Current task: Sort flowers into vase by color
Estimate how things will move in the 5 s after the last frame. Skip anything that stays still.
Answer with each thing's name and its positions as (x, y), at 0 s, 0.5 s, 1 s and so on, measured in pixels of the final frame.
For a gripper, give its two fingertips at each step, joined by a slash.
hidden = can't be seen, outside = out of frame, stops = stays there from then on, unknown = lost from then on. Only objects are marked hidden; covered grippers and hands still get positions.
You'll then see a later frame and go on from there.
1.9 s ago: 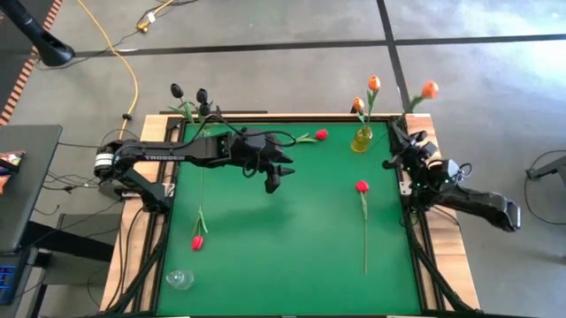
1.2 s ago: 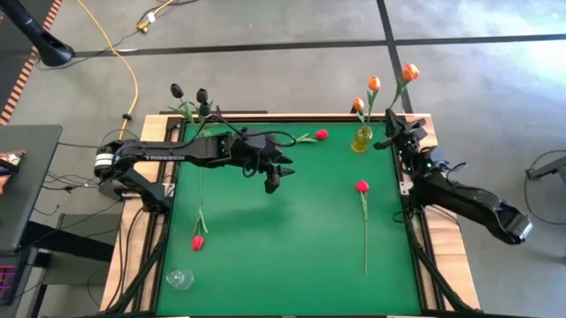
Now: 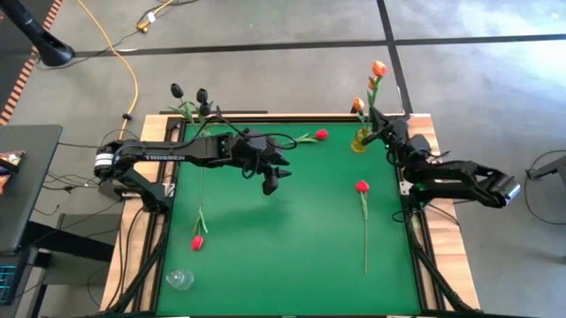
orange tulip: (372, 97) (372, 96) (371, 105) (363, 113) (358, 119) (360, 116) stops
robot's left gripper: (289, 165)/(291, 173) (289, 165)/(291, 173) (289, 165)/(291, 173) (286, 170)/(287, 179) (285, 171)/(287, 179) (286, 172)/(287, 181) (286, 172)/(287, 180) (286, 168)/(287, 177) (288, 168)/(288, 177) (288, 173)/(288, 182) (288, 179)/(287, 188)
robot's right gripper: (370, 108)/(370, 108) (369, 109)/(370, 109) (369, 109)/(371, 108) (358, 119)/(362, 116) (359, 119)/(369, 113) (360, 123)/(370, 117) (370, 128)/(380, 121) (372, 149)/(381, 145) (361, 190)/(370, 188) (359, 214)/(371, 209) (359, 216)/(372, 213)

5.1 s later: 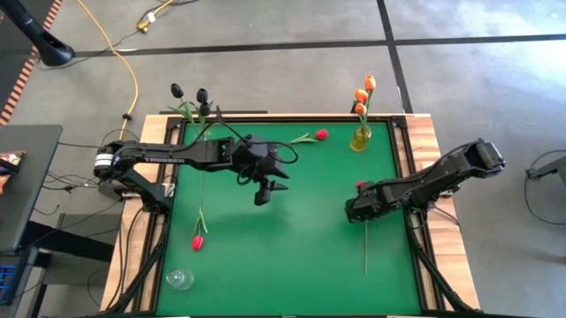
red tulip: (364, 219) (366, 219) (360, 220) (334, 187) (318, 148) (306, 146) (307, 147) (306, 148) (273, 162) (233, 190) (195, 221)
robot's left gripper: (288, 179)/(287, 188) (288, 177)/(288, 187) (289, 178)/(288, 187) (290, 178)/(290, 187) (304, 171)/(304, 180) (309, 163)/(308, 172) (309, 167)/(309, 168) (308, 162)/(308, 162) (275, 172)/(275, 172) (212, 215)/(212, 215) (177, 249)/(177, 249)
robot's right gripper: (361, 215)/(373, 212) (366, 216)/(371, 214) (357, 216)/(359, 215) (333, 188)/(334, 187) (316, 153)/(317, 152) (303, 151)/(304, 150) (304, 153)/(304, 152) (304, 159)/(304, 153) (304, 154)/(305, 142) (302, 143)/(304, 134) (288, 150)/(291, 144)

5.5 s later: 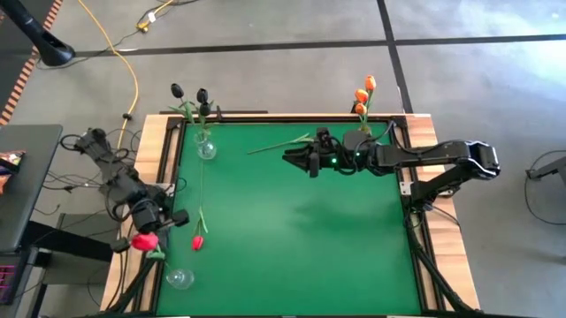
red tulip: (156, 252) (159, 263) (165, 271) (178, 271) (185, 272) (180, 275) stops
robot's left gripper: (165, 263)/(165, 263) (168, 272)/(168, 272) (170, 276)/(170, 276) (179, 271)/(179, 271) (182, 268)/(175, 273) (171, 268)/(163, 272) (189, 230)/(184, 237) (209, 210)/(206, 217) (220, 187)/(219, 194) (254, 163)/(256, 169) (287, 148)/(289, 153)
robot's right gripper: (283, 157)/(285, 153) (283, 156)/(285, 153) (282, 160)/(284, 157) (282, 161)/(285, 157) (282, 163)/(284, 159) (282, 162)/(284, 158) (282, 163)/(284, 154) (283, 166)/(285, 155) (287, 164)/(289, 154) (292, 158)/(296, 149) (299, 175)/(303, 167)

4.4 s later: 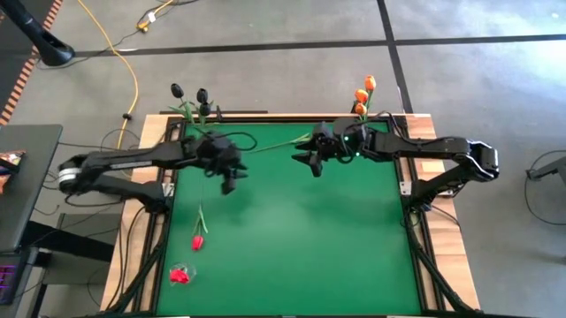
red tulip: (294, 141) (294, 141) (294, 141) (294, 141) (294, 141) (294, 143) (293, 144) (293, 144) (293, 143) (296, 134) (294, 102)
robot's left gripper: (246, 170)/(247, 175) (284, 150)/(286, 155) (286, 137)/(289, 145) (282, 140)/(286, 150) (285, 146)/(286, 150) (283, 147)/(284, 149) (284, 144)/(284, 144) (275, 145)/(277, 150) (272, 149)/(273, 153) (276, 144)/(276, 144) (274, 119)/(274, 119)
robot's right gripper: (292, 157)/(295, 148) (297, 171)/(301, 162) (308, 187)/(313, 178) (309, 188)/(314, 180) (310, 191)/(314, 183) (310, 197)/(314, 188) (312, 205)/(315, 195) stops

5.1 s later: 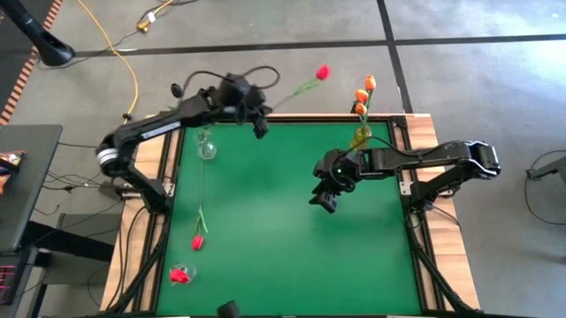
red tulip: (294, 95) (261, 80) (213, 97) (178, 137) (164, 163) (159, 185) (158, 219) (158, 245) (162, 258) (173, 259) (179, 268)
robot's left gripper: (272, 112)/(272, 112) (248, 98)/(248, 98) (208, 116)/(208, 116) (177, 168)/(177, 168) (177, 187)/(177, 187) (181, 208)/(181, 208) (171, 238)/(171, 238) (165, 255)/(165, 255) (169, 264)/(169, 264) (175, 266)/(175, 266) (177, 274)/(177, 274)
robot's right gripper: (309, 203)/(312, 193) (300, 198)/(303, 190) (285, 174)/(286, 165) (284, 158)/(283, 149) (284, 155)/(282, 144) (283, 145)/(283, 135) (283, 144)/(283, 134) (283, 144)/(283, 136) (284, 140)/(284, 134) stops

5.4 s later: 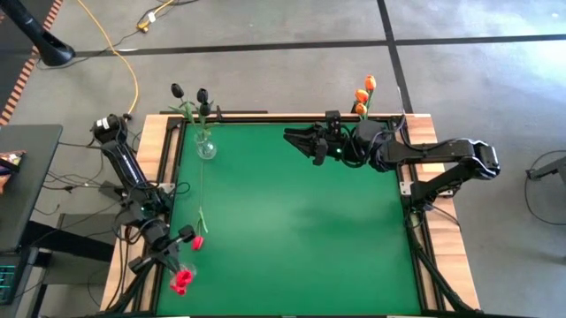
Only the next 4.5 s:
red tulip: (183, 276) (183, 275) (183, 275) (185, 275) (195, 274) (205, 273) (199, 274) stops
robot's left gripper: (178, 276)/(178, 276) (178, 276)/(178, 276) (177, 276)/(177, 276) (177, 275)/(177, 275) (180, 273)/(180, 273) (185, 270)/(183, 272) (183, 273)/(178, 276) (184, 263)/(179, 266) (192, 229)/(190, 233) (196, 203)/(195, 207)
robot's right gripper: (284, 135)/(285, 131) (276, 155)/(276, 148) (233, 197)/(231, 191) (226, 221)/(226, 221) (230, 226)/(229, 225) (230, 226)/(230, 225) (230, 225)/(229, 225) (229, 223)/(229, 223) (231, 211)/(231, 211) (264, 189)/(264, 189)

